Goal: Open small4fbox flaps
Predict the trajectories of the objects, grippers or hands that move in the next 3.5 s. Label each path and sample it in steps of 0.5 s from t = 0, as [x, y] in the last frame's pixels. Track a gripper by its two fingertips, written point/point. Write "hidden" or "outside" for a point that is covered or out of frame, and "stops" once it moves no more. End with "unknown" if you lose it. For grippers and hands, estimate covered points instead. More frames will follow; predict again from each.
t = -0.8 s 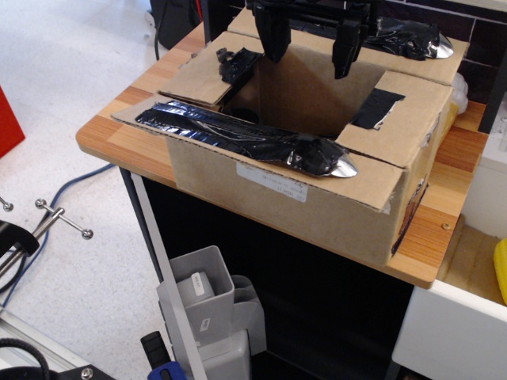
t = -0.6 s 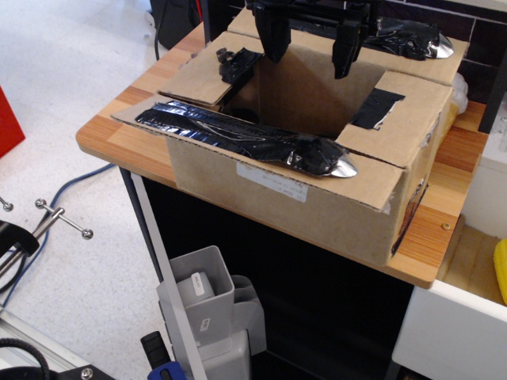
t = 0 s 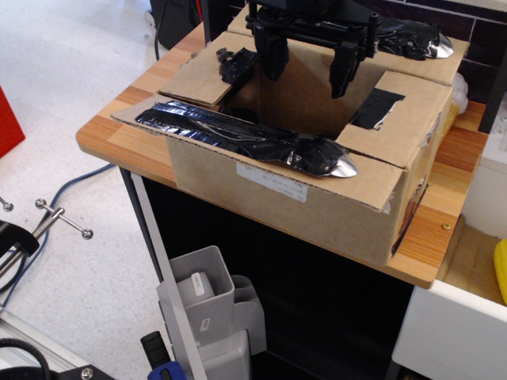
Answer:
cardboard box flap: [212, 70] [211, 69] [208, 66] [206, 62] [200, 55] [187, 43] [165, 43] [161, 48]
black robot gripper: [274, 81]/[336, 97] [273, 96]/[336, 112] [258, 86]/[324, 105] [243, 76]/[311, 97] [226, 65]/[295, 88] [204, 39]/[268, 63] [158, 28]/[202, 59] [148, 35]/[191, 66]

